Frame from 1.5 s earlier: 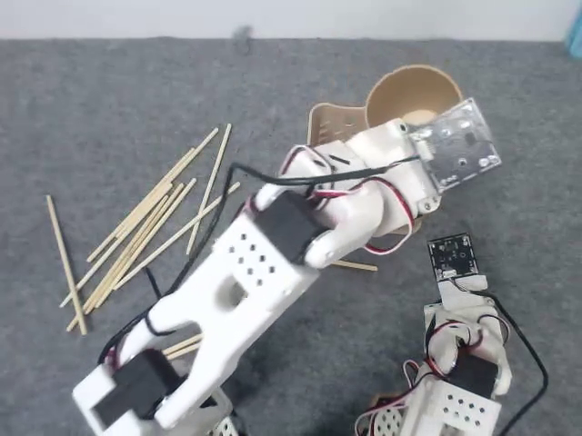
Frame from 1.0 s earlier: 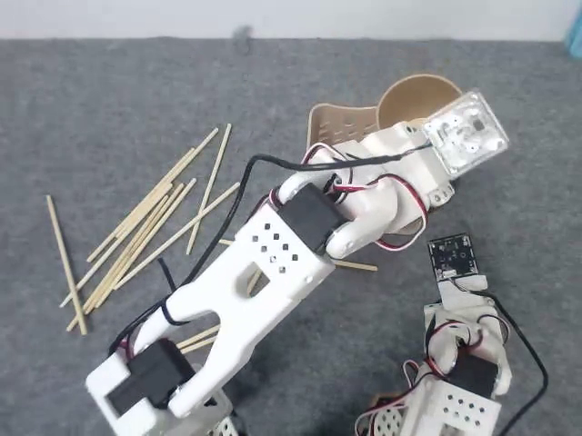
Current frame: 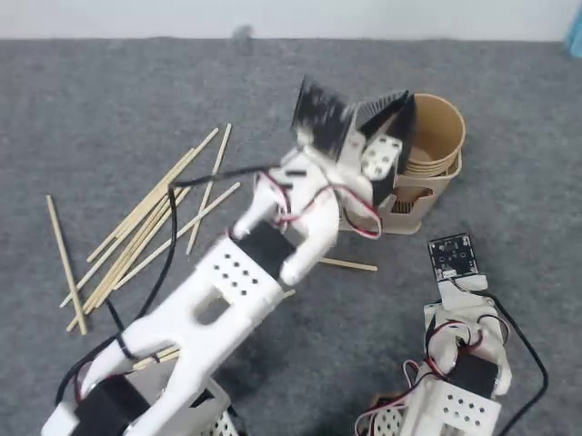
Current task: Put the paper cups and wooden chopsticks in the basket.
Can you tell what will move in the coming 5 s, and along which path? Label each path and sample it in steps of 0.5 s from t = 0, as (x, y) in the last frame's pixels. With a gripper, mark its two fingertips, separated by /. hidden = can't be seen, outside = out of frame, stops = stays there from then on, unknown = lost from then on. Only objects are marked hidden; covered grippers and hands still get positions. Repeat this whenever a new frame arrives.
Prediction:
left gripper: (406, 91)/(414, 94) (361, 86)/(370, 88) (315, 80)/(326, 81) (238, 107)/(250, 107) (36, 259)/(45, 259) (23, 322)/(30, 318) (20, 322)/(27, 318) (18, 309)/(25, 304) (14, 304)/(21, 300) stops
right gripper: (442, 307)/(450, 307) (442, 307)/(450, 307) (442, 307)/(450, 307) (442, 307)/(450, 307) (440, 307)/(448, 307) (429, 276)/(442, 270) (335, 292)/(342, 276) (231, 276)/(236, 253) (228, 263)/(233, 241) (227, 252)/(230, 238) (227, 239)/(230, 232)

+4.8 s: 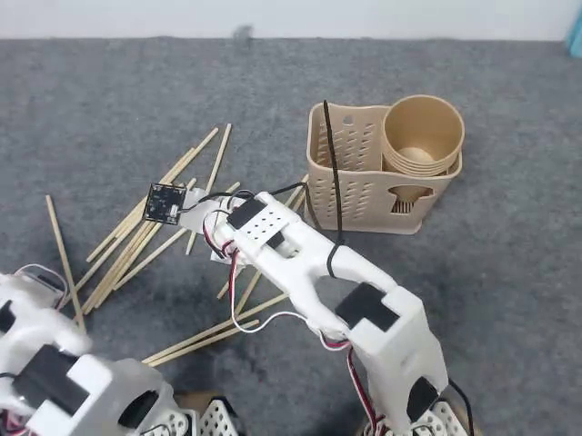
wooden chopstick: hidden hidden hidden hidden (316, 208) (354, 121) (362, 100) (353, 125) (351, 138) hidden (372, 141)
right gripper: (226, 246)/(227, 240) (229, 227)/(233, 221) (233, 209)/(238, 203) (246, 184)/(254, 179) (301, 138)/(315, 136) (367, 54)/(380, 55) (376, 38)/(387, 39) (360, 67)/(372, 68) (355, 78)/(369, 80) (341, 68)/(369, 68) (306, 119)/(330, 115)

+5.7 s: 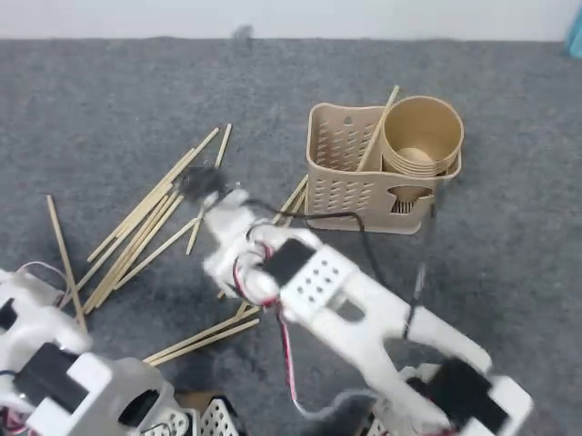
wooden chopstick: (209, 189) (209, 189) (209, 189) (209, 189) (209, 189) (209, 189) (208, 189) (207, 189) (146, 196) (89, 217) (89, 217)
wooden chopstick: (167, 182) (167, 182) (167, 182) (167, 182) (167, 182) (167, 182) (167, 182) (167, 182) (136, 180) (78, 183) (78, 183)
wooden chopstick: (141, 205) (141, 205) (141, 205) (141, 205) (141, 205) (141, 205) (141, 205) (141, 205) (123, 197) (72, 191) (72, 191)
wooden chopstick: (177, 236) (177, 236) (177, 236) (177, 236) (177, 236) (177, 236) (177, 236) (177, 236) (161, 237) (125, 245) (125, 245)
wooden chopstick: (145, 243) (145, 243) (145, 243) (145, 243) (145, 243) (145, 243) (145, 243) (145, 243) (128, 243) (113, 245) (113, 245)
wooden chopstick: (134, 249) (134, 249) (134, 249) (134, 249) (134, 249) (134, 249) (134, 249) (134, 249) (124, 258) stops
left gripper: (14, 302)/(21, 298) (14, 302)/(21, 298) (14, 302)/(21, 298) (14, 302)/(21, 298) (34, 266)/(49, 260) (83, 221)/(105, 218) (142, 187)/(169, 191) (189, 161)/(219, 170) (116, 173)/(139, 175) (36, 189)/(55, 188) (16, 192)/(35, 190)
right gripper: (235, 268)/(253, 254) (256, 247)/(276, 248) (255, 249)/(275, 253) (283, 238)/(304, 230) (394, 261)/(416, 258) (458, 286)/(479, 291) (454, 299)/(473, 305) (449, 308)/(468, 314) (449, 308)/(468, 314) (449, 308)/(468, 314) (439, 298)/(460, 302)

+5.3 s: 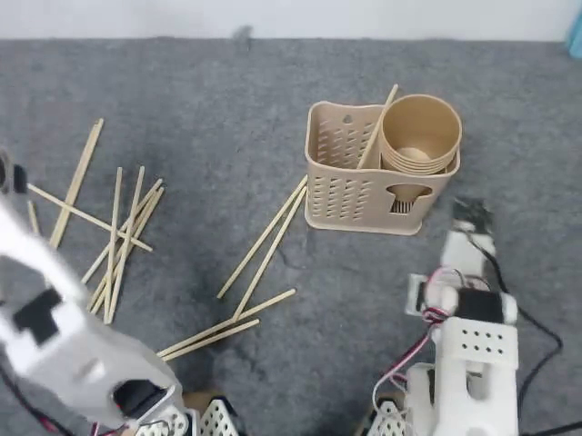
wooden chopstick: (263, 237) (263, 237) (263, 237) (263, 235) (254, 240) (249, 243) hidden (318, 82) (376, 99) (360, 96) (335, 89)
wooden chopstick: (270, 253) (270, 253) (270, 253) (267, 251) (258, 248) (244, 240) (231, 230) stops
left gripper: (4, 194)/(23, 191) outside outside outside outside outside outside outside (0, 277)/(5, 266) (28, 295)/(41, 281) (56, 316)/(75, 299)
right gripper: (433, 292)/(455, 294) (340, 322)/(344, 298) (266, 285)/(257, 262) (254, 278)/(241, 258) (241, 268)/(234, 256) (215, 233)/(214, 226) (212, 126)/(221, 119) (295, 39)/(313, 33) (369, 88)/(388, 86) (352, 91)/(369, 90) (327, 74)/(342, 73)

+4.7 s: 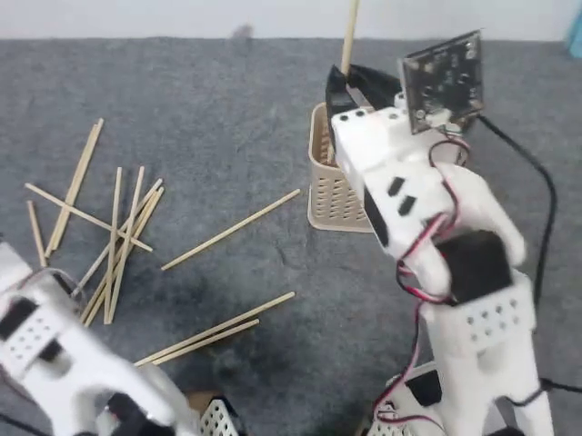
wooden chopstick: (344, 77) (329, 96) (334, 132) (352, 141) (368, 144) stops
wooden chopstick: (231, 230) (231, 230) (231, 230) (231, 230) (231, 230) (231, 230) (229, 228) (224, 223) (234, 214) (242, 208) (257, 194)
left gripper: (47, 307)/(65, 291) (62, 322)/(82, 304) (62, 322)/(82, 304) (57, 319)/(77, 302) (40, 312)/(58, 296) (21, 317)/(38, 302) (9, 320)/(25, 305) (9, 320)/(25, 305) (10, 319)/(28, 304) (14, 317)/(34, 301) (16, 316)/(38, 298)
right gripper: (336, 68)/(352, 67) (321, 78)/(336, 77) (321, 119)/(339, 117) (303, 117)/(337, 104) (224, 226)/(233, 199) (205, 248)/(209, 222) (191, 256)/(192, 236) (180, 223)/(182, 216) (178, 191)/(183, 183) (190, 174)/(200, 164) (213, 149)/(226, 139)

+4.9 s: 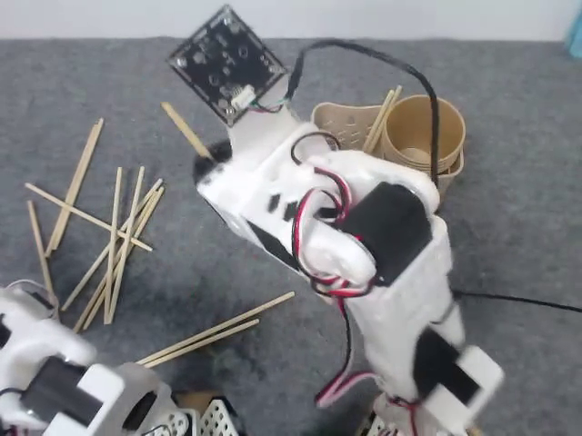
wooden chopstick: (248, 203) (293, 156) (337, 108) (368, 94) (375, 126) (377, 142) stops
left gripper: (16, 316)/(38, 298) (17, 315)/(40, 297) (18, 315)/(41, 297) (18, 314)/(42, 296) (18, 314)/(42, 296) (18, 314)/(42, 296) (4, 292)/(11, 276) (0, 266)/(10, 252) (11, 233)/(30, 221) (20, 225)/(38, 217) (28, 218)/(38, 213)
right gripper: (200, 160)/(213, 149) (264, 108)/(276, 101) (327, 56)/(340, 53) (368, 49)/(380, 49) (371, 90)/(393, 89) (380, 102)/(417, 98) (389, 220)/(402, 215) (389, 277)/(397, 273) stops

